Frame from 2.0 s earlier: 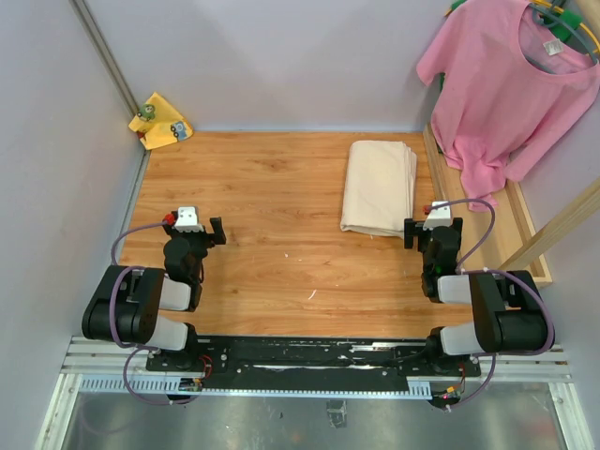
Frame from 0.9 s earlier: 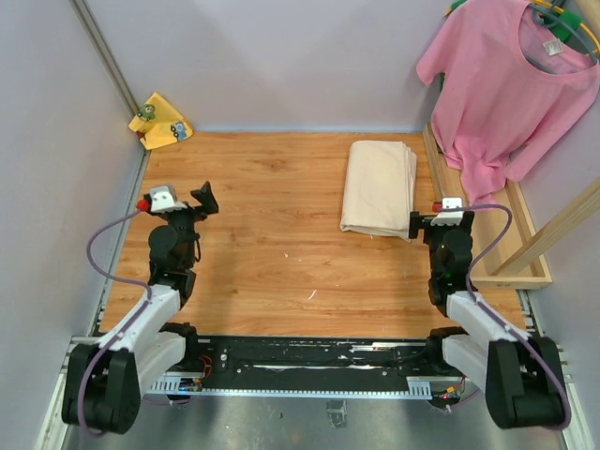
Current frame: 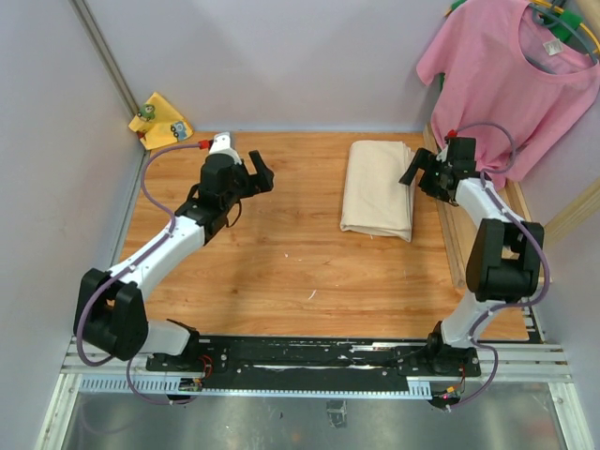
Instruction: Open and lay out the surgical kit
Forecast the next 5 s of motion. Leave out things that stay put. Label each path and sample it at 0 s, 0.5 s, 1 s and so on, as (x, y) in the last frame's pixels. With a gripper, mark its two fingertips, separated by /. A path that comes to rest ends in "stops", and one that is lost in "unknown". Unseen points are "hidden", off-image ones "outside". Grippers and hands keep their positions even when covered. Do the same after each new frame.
beige wrap cloth: (379, 189) (379, 189) (349, 199) (314, 232) (300, 241) (295, 208) (286, 192) (281, 187) stops
robot's left gripper: (242, 179)/(271, 172) (241, 194)/(269, 188) (237, 203)/(265, 196) (231, 209)/(259, 201) (229, 217)/(257, 209) (231, 219)/(259, 211) (233, 209)/(261, 199) (236, 200)/(264, 191) (250, 191)/(279, 185) (286, 209)/(317, 214) (287, 212)/(308, 217)
robot's right gripper: (401, 181)/(426, 192) (388, 194)/(403, 200) (366, 208)/(374, 210) (333, 239)/(340, 239) (320, 246)/(326, 247) (314, 209)/(319, 210) (305, 195)/(310, 197) (295, 184)/(314, 194) (344, 185)/(363, 193) (364, 225)/(381, 230) (369, 233)/(383, 235)

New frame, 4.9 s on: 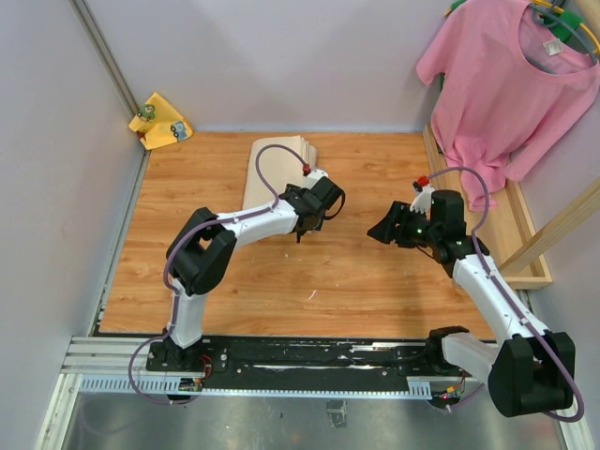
beige wrap cloth: (279, 185) (279, 185) (271, 186) (248, 190) (245, 190) (245, 190) (245, 190) (245, 190) (246, 191) (259, 190) (275, 190)
robot's left gripper: (285, 213)/(308, 218) (298, 210)/(300, 211) (241, 180)/(242, 180) (170, 216)/(186, 204) (169, 213)/(193, 193) (192, 233)/(202, 225) (195, 229)/(203, 222) (195, 228)/(203, 221) (196, 227)/(204, 221) (195, 222)/(204, 216) (195, 216)/(205, 209)
robot's right gripper: (369, 232)/(383, 234) (368, 235)/(382, 237) (368, 236)/(382, 238) (368, 239)/(381, 241) (329, 241)/(344, 237) (269, 226)/(283, 216) (259, 224)/(271, 213) (255, 218)/(266, 208) (262, 217)/(263, 216) (358, 193)/(358, 193) (365, 202)/(380, 206)

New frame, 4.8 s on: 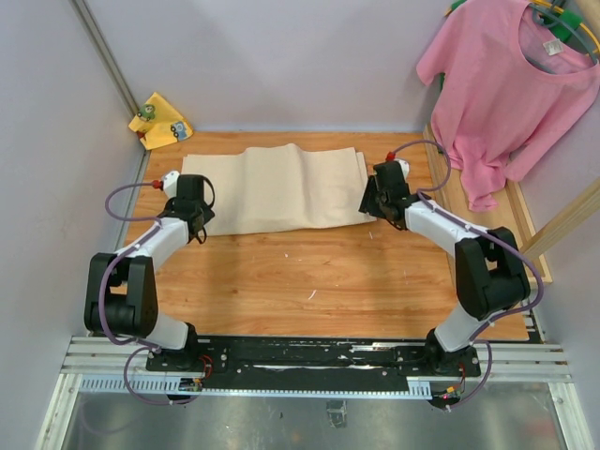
robot's left gripper: (195, 219)/(204, 213) (197, 211)/(212, 200) (199, 206)/(219, 194) (199, 204)/(219, 192) (199, 203)/(219, 192) (200, 203)/(220, 192) (216, 176)/(239, 159) (226, 177)/(242, 155) (231, 177)/(244, 154) (232, 171)/(245, 147) (242, 169)/(246, 162)
robot's right gripper: (363, 206)/(378, 210) (362, 150)/(374, 154) (349, 153)/(359, 157) (350, 154)/(358, 156) (346, 154)/(351, 155) (346, 156)/(347, 156) (331, 150)/(331, 150) (317, 184)/(318, 184) (311, 203)/(312, 203) (308, 223)/(309, 223) (304, 233)/(305, 232)

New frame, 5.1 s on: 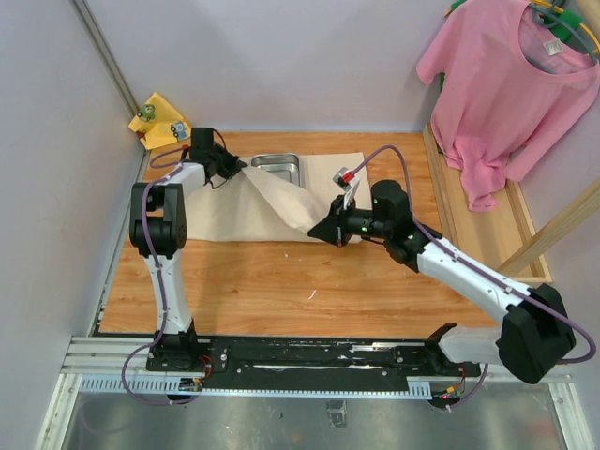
beige wrap cloth: (273, 198) (275, 202) (277, 211) (276, 226) (272, 231) (271, 235) (268, 245) (266, 253) stops
robot's left gripper: (244, 165)/(244, 165) (233, 183)/(233, 183) (213, 229)/(213, 229) (210, 271)/(210, 271) (209, 286)/(209, 286) (209, 296)/(210, 295) (205, 279)/(222, 267) (213, 236)/(236, 215) (205, 214)/(223, 194) (196, 204)/(215, 186) (201, 204)/(209, 198)
robot's right gripper: (308, 233)/(308, 233) (330, 254)/(330, 253) (354, 270)/(354, 270) (364, 289)/(364, 289) (367, 298)/(368, 298) (369, 302)/(369, 302) (366, 291)/(377, 287) (356, 239)/(375, 236) (364, 188)/(376, 189) (359, 187)/(370, 189) (363, 189)/(364, 189)

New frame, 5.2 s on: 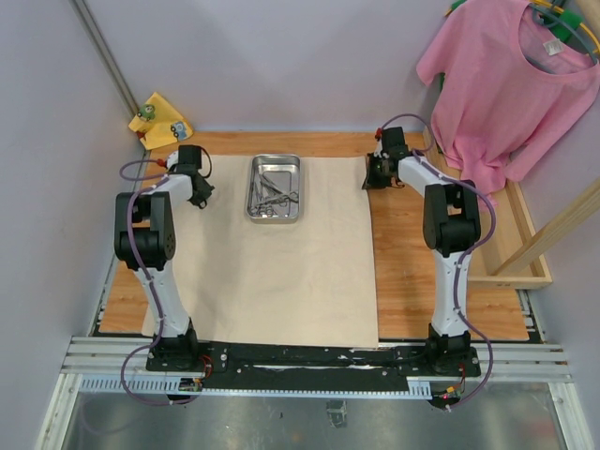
beige wrap cloth: (266, 253) (270, 244) (274, 236) stops
steel tray with surgical instruments: (274, 188) (276, 181) (279, 174) (279, 174) (279, 174) (279, 174) (279, 179) (277, 192) (275, 205) (265, 228) (256, 249)
robot's left gripper: (205, 199)/(205, 198) (208, 189)/(208, 189) (213, 182)/(214, 182) (204, 170)/(215, 161) (203, 176)/(228, 161) (215, 221)/(240, 208) (215, 229)/(240, 217) (202, 229)/(230, 214) (195, 228)/(224, 212) (192, 231)/(222, 215) (192, 232)/(221, 217)
robot's right gripper: (364, 187)/(364, 188) (365, 179)/(366, 180) (369, 174)/(370, 174) (363, 165)/(383, 171) (351, 171)/(378, 173) (309, 197)/(330, 192) (300, 196)/(318, 192) (304, 201)/(309, 199) (305, 220)/(309, 219) (281, 264)/(284, 263) (276, 283)/(279, 283)

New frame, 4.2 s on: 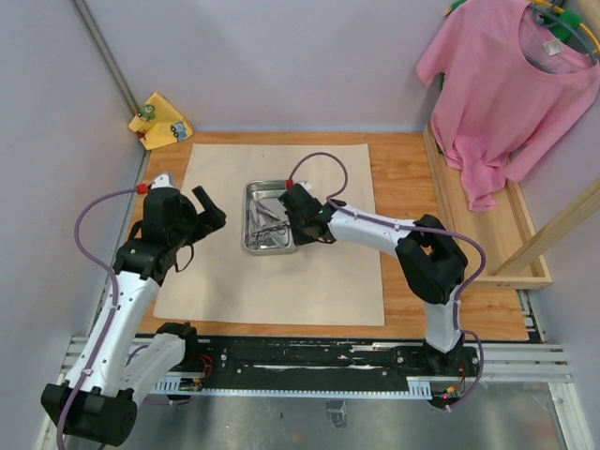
steel tray with surgical instruments: (270, 217) (261, 238) (252, 259) (257, 275) (266, 275) (258, 279) (258, 279) (255, 285) (264, 293) (294, 290) (295, 289)
robot's left gripper: (194, 229)/(223, 213) (192, 232)/(221, 216) (193, 235)/(222, 220) (195, 236)/(224, 221) (201, 238)/(230, 224) (208, 240)/(235, 226) (209, 241)/(236, 227) (208, 241)/(235, 227) (208, 242)/(235, 227) (227, 247)/(256, 237) (231, 247)/(261, 239)
robot's right gripper: (296, 241)/(300, 240) (274, 277)/(277, 276) (274, 288)/(284, 287) (290, 296)/(292, 296) (304, 288)/(305, 288) (293, 275)/(301, 265) (293, 269)/(317, 254) (291, 298)/(306, 293) (310, 283)/(312, 282) (338, 278)/(340, 278) (333, 278)/(344, 280)

